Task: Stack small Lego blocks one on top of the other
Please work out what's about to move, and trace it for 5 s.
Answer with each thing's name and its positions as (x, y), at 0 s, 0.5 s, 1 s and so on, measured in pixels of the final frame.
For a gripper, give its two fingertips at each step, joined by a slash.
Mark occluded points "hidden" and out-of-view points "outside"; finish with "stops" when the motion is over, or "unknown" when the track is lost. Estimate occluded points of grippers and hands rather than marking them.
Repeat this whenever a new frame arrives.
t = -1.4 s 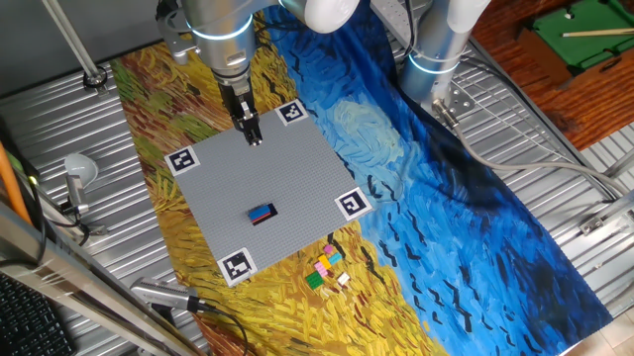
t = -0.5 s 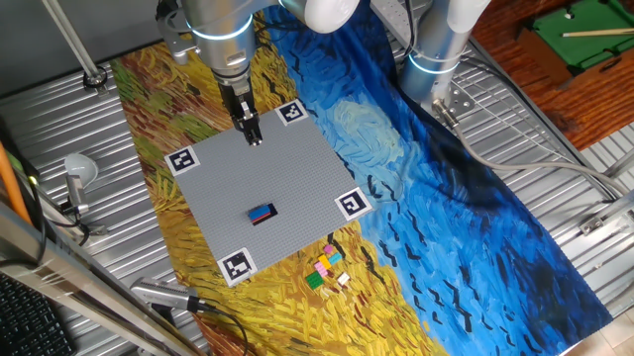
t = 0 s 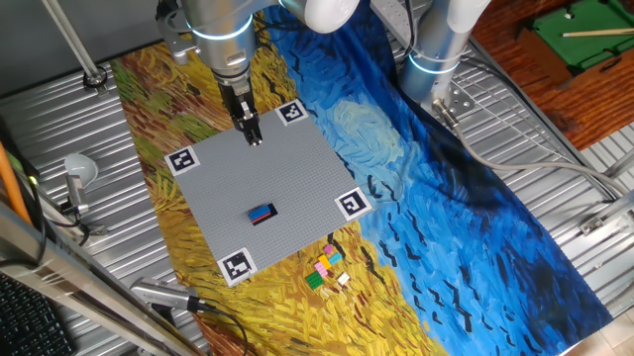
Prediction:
gripper: (253, 144)/(234, 112) (251, 141)/(232, 111) (245, 132)/(230, 119) (238, 125)/(238, 125) (251, 155)/(251, 155) (256, 166)/(256, 166) (259, 170)/(259, 170) (281, 205)/(281, 205) (285, 207)/(282, 205) (291, 217)/(283, 210) (307, 233)/(292, 223)

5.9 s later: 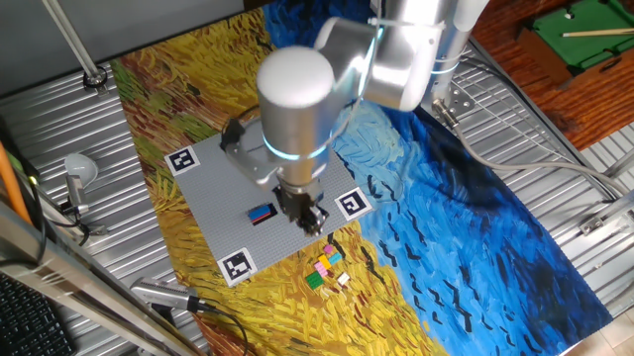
gripper: (309, 233)/(296, 221) (317, 261)/(305, 248) (320, 262)/(307, 249) (319, 263)/(305, 252) (320, 272)/(308, 260) (322, 282)/(310, 270) (323, 277)/(311, 264) (322, 280)/(311, 267) (320, 286)/(309, 272) stops

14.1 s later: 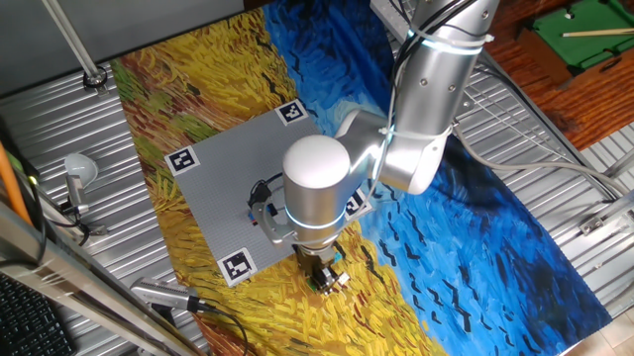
gripper: (321, 289)/(311, 276) (321, 292)/(311, 278) (321, 291)/(311, 278) (320, 289)/(312, 280) (316, 290)/(309, 280) (310, 284)/(302, 275) (297, 266)/(288, 258) (296, 265)/(287, 257) (287, 254)/(279, 245) (280, 234)/(272, 226) (280, 235)/(272, 226)

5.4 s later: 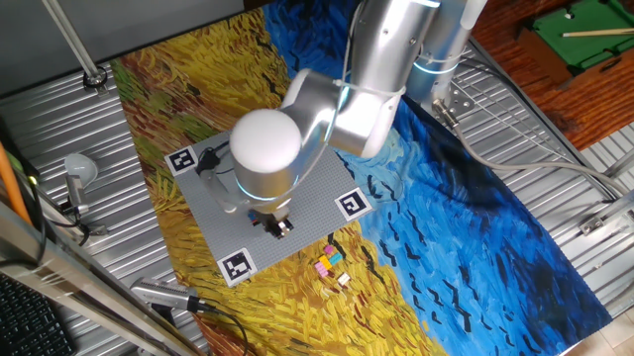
gripper: (273, 230)/(265, 221) (265, 224)/(257, 215) (265, 223)/(257, 215) (260, 220)/(253, 210) (257, 215)/(250, 206) (254, 220)/(248, 210) stops

